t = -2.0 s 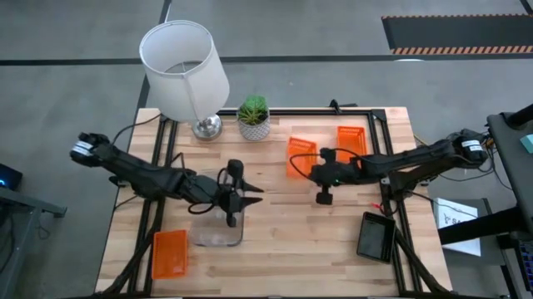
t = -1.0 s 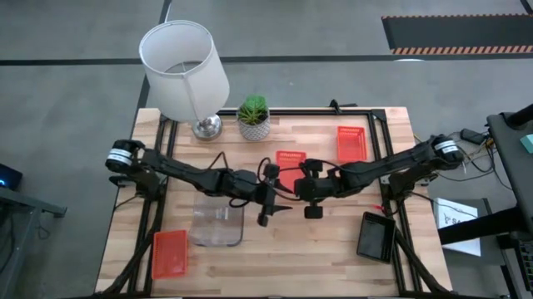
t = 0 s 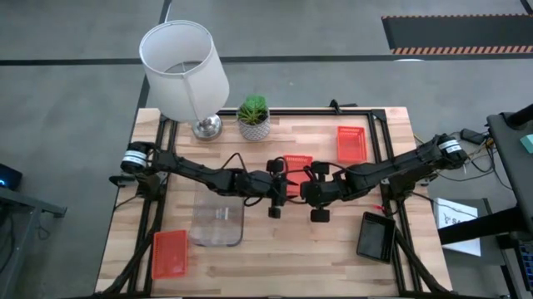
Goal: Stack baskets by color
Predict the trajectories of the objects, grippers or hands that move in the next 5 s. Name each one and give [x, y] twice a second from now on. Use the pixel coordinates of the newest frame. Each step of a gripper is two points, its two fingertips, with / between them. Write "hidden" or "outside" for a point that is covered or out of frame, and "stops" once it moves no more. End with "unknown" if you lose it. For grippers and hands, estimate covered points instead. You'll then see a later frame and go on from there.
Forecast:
orange plastic basket: [297, 175] [299, 176] [295, 182] [281, 196] [242, 218] [199, 241] [169, 244] [163, 247] [165, 249] [168, 250] [171, 252]
robot's left gripper: [298, 185]/[298, 195] [297, 191]/[297, 191] [298, 198]/[298, 198] [285, 216]/[285, 216] [238, 244]/[238, 244] [188, 272]/[188, 272] [156, 273]/[156, 273] [154, 274]/[154, 274] [163, 274]/[163, 274] [166, 269]/[166, 275] [170, 268]/[169, 276]
robot's right gripper: [304, 192]/[304, 192] [303, 193]/[303, 191] [310, 194]/[310, 184] [319, 186]/[319, 176] [319, 184]/[319, 176] [315, 186]/[316, 179] [311, 189]/[311, 182] stops

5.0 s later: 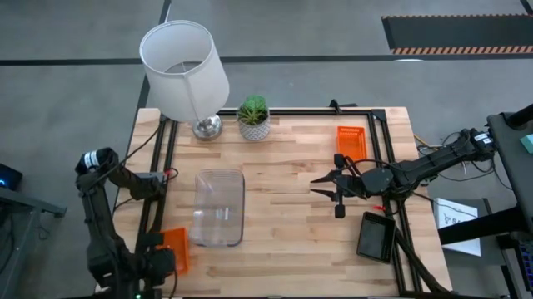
orange plastic basket: [351, 145] [351, 145] [351, 145] [351, 145] [351, 145] [351, 145] [351, 145] [347, 145] [330, 154] [313, 168] [310, 176]
robot's left gripper: [170, 268]/[169, 276] [203, 243]/[203, 246] [227, 223]/[227, 223] [238, 203]/[238, 203] [240, 194]/[240, 194] [240, 193]/[240, 193] [240, 193]/[240, 193] [240, 193]/[240, 193] [250, 196]/[250, 196] [262, 202]/[262, 202] [285, 200]/[284, 207]
robot's right gripper: [310, 189]/[310, 183] [311, 195]/[311, 192] [317, 192]/[317, 192] [333, 181]/[334, 180] [343, 167]/[348, 161] [346, 165]/[348, 158] [348, 162]/[350, 158] [345, 159]/[345, 159] [326, 167]/[326, 167] [315, 186]/[315, 186] [310, 194]/[310, 194]

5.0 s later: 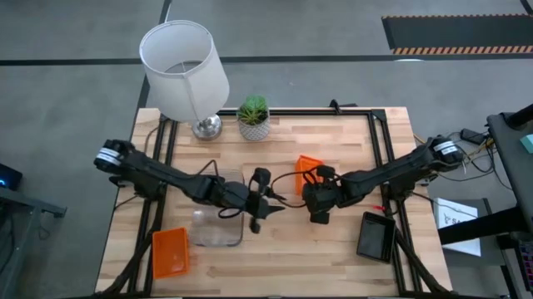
orange plastic basket: [310, 176] [305, 182] [303, 188] [302, 193] [300, 199] [297, 203] [297, 203] [297, 203] [298, 204] [287, 232] [280, 246]
robot's left gripper: [285, 200]/[284, 207] [296, 198]/[295, 206] [297, 207]/[294, 215] [298, 210]/[293, 223] [303, 206]/[298, 219] [302, 208]/[296, 221] [300, 209]/[296, 217] [298, 214]/[298, 214] [297, 222]/[297, 222] [275, 251]/[275, 251] [257, 265]/[257, 265]
robot's right gripper: [310, 194]/[310, 194] [307, 199]/[307, 199] [312, 210]/[312, 209] [316, 218]/[316, 218] [309, 215]/[309, 214] [310, 218]/[310, 218] [308, 219]/[308, 219] [309, 219]/[307, 215] [315, 223]/[311, 212] [326, 231]/[320, 220] [308, 247]/[301, 238]

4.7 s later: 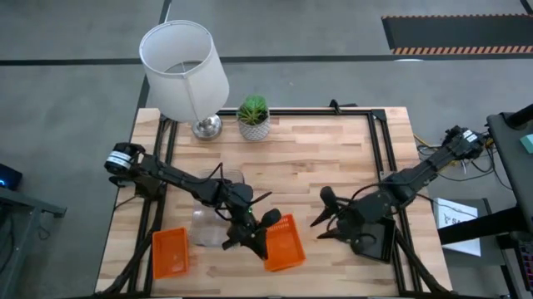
orange plastic basket: [282, 243] [279, 248] [276, 253] [276, 255] [283, 242] [288, 223] [290, 215] [291, 215] [292, 215] [264, 224] [228, 235]
robot's left gripper: [266, 259]/[266, 259] [255, 267]/[255, 267] [253, 269]/[253, 269] [257, 267]/[257, 267] [272, 250]/[263, 256] [272, 218]/[265, 229] [285, 225]/[278, 236] [283, 232]/[283, 232] [284, 234]/[284, 234] [270, 244]/[270, 244] [236, 257]/[236, 257]
robot's right gripper: [318, 236]/[312, 226] [300, 251]/[294, 244] [290, 256]/[284, 250] [288, 256]/[288, 256] [296, 250]/[296, 250] [304, 228]/[304, 228] [304, 228]/[304, 228] [304, 228]/[304, 228] [308, 229]/[303, 221] [313, 215]/[310, 208] [309, 215]/[307, 211]

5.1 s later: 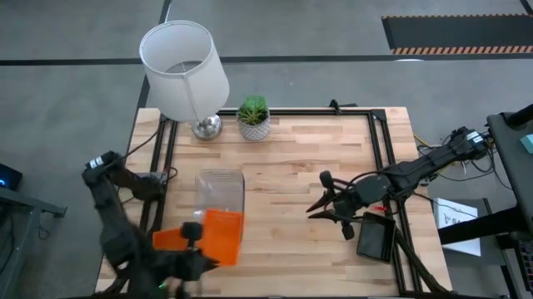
orange plastic basket: [221, 238] [176, 247] [160, 246] [164, 240] [170, 242] [169, 249] stops
robot's left gripper: [222, 264]/[222, 264] [167, 278]/[167, 278] [154, 274]/[154, 274] [166, 266]/[166, 266] [173, 269]/[173, 269] [167, 278]/[167, 278] [168, 269]/[168, 274] [178, 268]/[178, 274] [219, 255]/[219, 255] [219, 190]/[219, 190] [207, 185]/[207, 185]
robot's right gripper: [308, 216]/[307, 212] [307, 217]/[305, 213] [307, 217]/[305, 213] [307, 217]/[305, 213] [307, 217]/[305, 213] [307, 217]/[305, 213] [307, 218]/[305, 213] [307, 219]/[306, 214] [307, 200]/[307, 199] [326, 177]/[326, 177] [345, 167]/[345, 167]

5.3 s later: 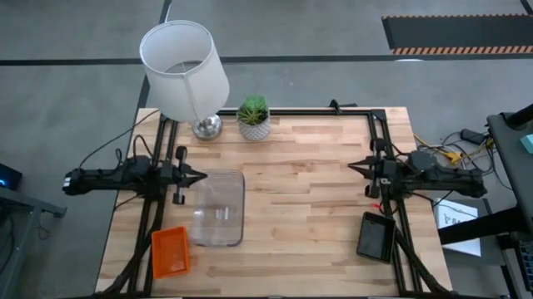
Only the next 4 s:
robot's right gripper: [343, 167]/[343, 167] [339, 175]/[339, 175] [335, 174]/[335, 173] stops

